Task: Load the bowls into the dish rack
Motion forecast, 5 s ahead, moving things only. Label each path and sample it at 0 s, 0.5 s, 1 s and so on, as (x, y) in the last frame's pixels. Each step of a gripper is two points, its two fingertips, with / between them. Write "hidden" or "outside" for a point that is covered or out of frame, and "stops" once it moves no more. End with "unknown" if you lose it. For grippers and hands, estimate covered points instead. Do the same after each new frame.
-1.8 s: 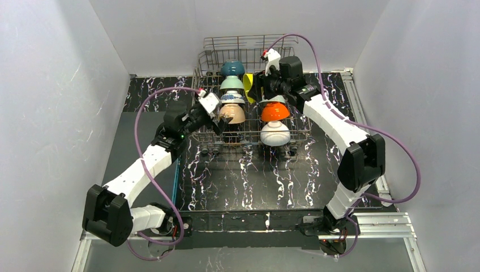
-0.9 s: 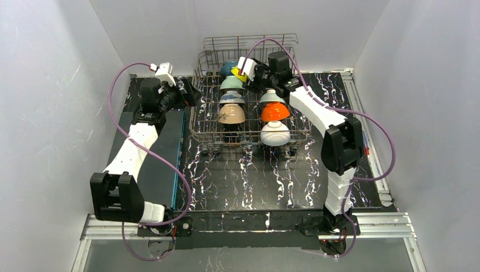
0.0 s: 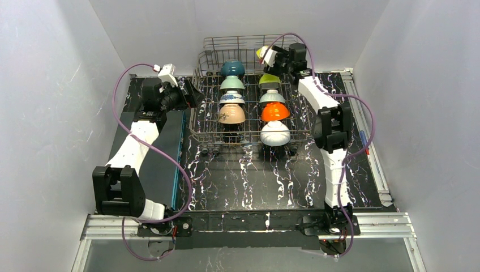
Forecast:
yellow-green bowl: (264, 54) (264, 50) (245, 59) (247, 57) (249, 54) (251, 53) (251, 56) (248, 65) stops
robot's right gripper: (269, 65)/(275, 52) (267, 62)/(273, 48) (250, 69)/(254, 56) (252, 68)/(256, 55) (251, 65)/(256, 53) (254, 62)/(259, 50) (256, 62)/(262, 47) (257, 63)/(264, 47) (252, 63)/(266, 49) (255, 47)/(272, 42) (257, 62)/(272, 62)

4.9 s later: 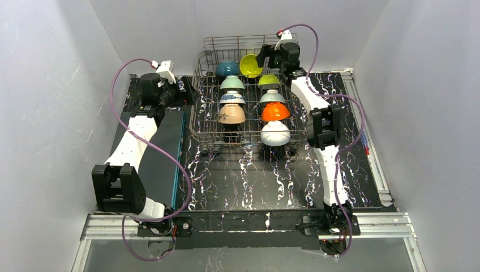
robot's left gripper: (182, 96)/(198, 93) (181, 97)/(198, 94) (180, 91)/(197, 89) (212, 56)/(228, 56) (237, 68)/(247, 67) (237, 58)/(248, 58) (203, 42)/(221, 42) (190, 76)/(205, 70) (195, 77)/(200, 74) (201, 74)/(206, 70) (199, 77)/(204, 74)
robot's right gripper: (257, 56)/(274, 55) (262, 59)/(273, 60) (261, 59)/(270, 59) (265, 59)/(277, 59) (274, 51)/(290, 51) (284, 61)/(301, 61) (291, 65)/(306, 69) (289, 72)/(295, 74) (285, 70)/(290, 71) stops

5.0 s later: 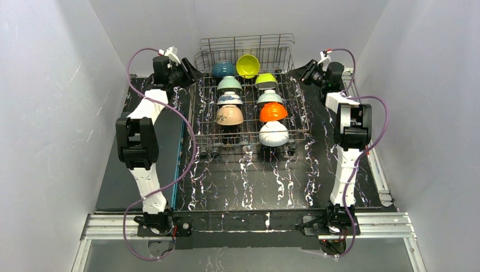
yellow-green bowl: (247, 66) (248, 66) (250, 63) (250, 67) (251, 75) (254, 87) (258, 100) stops
dark teal bowl: (223, 70) (224, 69) (226, 67) (225, 71) (226, 79) (228, 91) (231, 104) stops
wire dish rack: (248, 98) (249, 98) (252, 97) (253, 102) (255, 110) (256, 124) (258, 139) stops
mint green bowl: (229, 84) (230, 84) (232, 82) (232, 86) (233, 95) (235, 109) (237, 123) stops
blue-and-white patterned bowl: (229, 98) (230, 98) (232, 98) (233, 103) (235, 112) (236, 127) (238, 142) stops
tan bowl: (229, 115) (230, 115) (233, 114) (235, 121) (236, 131) (237, 148) (238, 165) (237, 169) stops
small lime bowl: (266, 80) (267, 79) (268, 77) (269, 82) (271, 90) (275, 105) (279, 119) stops
pale blue bowl: (270, 97) (271, 97) (273, 95) (275, 100) (277, 110) (280, 126) (283, 143) stops
orange bowl: (274, 112) (274, 112) (277, 110) (279, 116) (282, 127) (285, 145) (287, 163) stops
white bowl: (274, 134) (275, 134) (277, 133) (281, 139) (283, 150) (285, 170) (287, 191) stops
robot's left gripper: (199, 78)/(204, 74) (199, 78)/(203, 75) (201, 76)/(204, 74) (202, 82)/(204, 80) (202, 91)/(203, 90) (202, 105)/(204, 104) (202, 121)/(204, 120) (189, 109)/(207, 107) (178, 107)/(197, 104) (179, 111)/(197, 108) (178, 113)/(196, 110)
robot's right gripper: (289, 70)/(291, 71) (290, 69)/(291, 70) (292, 66)/(293, 68) (292, 69)/(293, 70) (296, 75)/(297, 77) (300, 90)/(302, 91) (303, 112)/(309, 115) (302, 89)/(321, 92) (282, 85)/(301, 82) (259, 103)/(272, 97) (255, 105)/(265, 99)

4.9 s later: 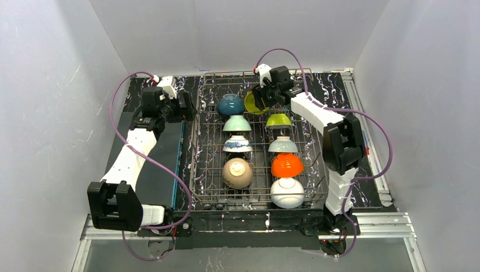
yellow-green bowl: (257, 102) (257, 102) (256, 102) (249, 102) (244, 102) (243, 103) (242, 103) (242, 103) (242, 103) (249, 102) (257, 102)
dark teal bowl: (231, 104) (231, 104) (230, 105) (223, 107) (217, 110) stops
robot's left gripper: (178, 113)/(196, 110) (178, 113)/(196, 110) (178, 113)/(196, 111) (177, 113)/(196, 110) (177, 113)/(196, 110) (181, 101)/(198, 100) (211, 86)/(226, 88) (226, 91)/(241, 94) (235, 94)/(243, 96) (237, 96)/(237, 96) (246, 98)/(246, 98)
robot's right gripper: (255, 104)/(266, 98) (254, 106)/(266, 97) (257, 96)/(269, 89) (256, 102)/(260, 98) (254, 108)/(257, 105) (249, 97)/(255, 94) (252, 106)/(258, 103) (255, 105)/(259, 103) (254, 104)/(258, 103) (256, 102)/(260, 101) (265, 98)/(272, 96)

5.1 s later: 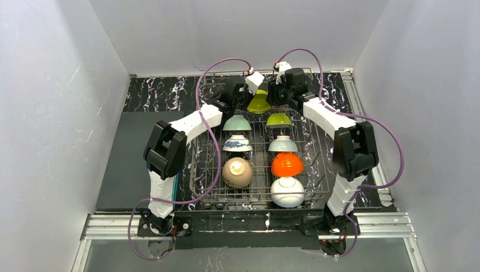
yellow-green bowl: (259, 101) (260, 103) (260, 103) (260, 102) (258, 101) (257, 101) (256, 101) (249, 102) stops
robot's left gripper: (249, 99)/(250, 99) (255, 113)/(255, 113) (253, 108)/(254, 108) (248, 106)/(255, 109) (238, 105)/(249, 107) (233, 104)/(245, 105) (230, 94)/(243, 96) (237, 94)/(249, 95) (238, 96)/(250, 97) (227, 94)/(241, 95) (174, 103)/(188, 96)
robot's right gripper: (266, 99)/(274, 97) (267, 96)/(274, 95) (265, 91)/(269, 90) (259, 85)/(263, 84) (252, 89)/(260, 86) (253, 90)/(258, 87) (257, 94)/(260, 91) (252, 120)/(254, 118) (250, 120)/(254, 117) (263, 104)/(275, 100) (311, 95)/(328, 100)

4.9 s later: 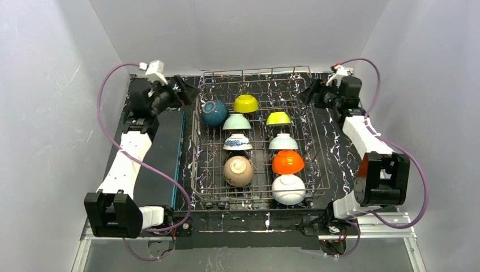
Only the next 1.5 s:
robot's left gripper: (184, 92)/(200, 89) (160, 127)/(175, 116) (163, 141)/(181, 135) (166, 136)/(185, 134)
robot's right gripper: (298, 94)/(312, 96) (330, 111)/(348, 120) (326, 146)/(345, 153) (317, 141)/(336, 144)

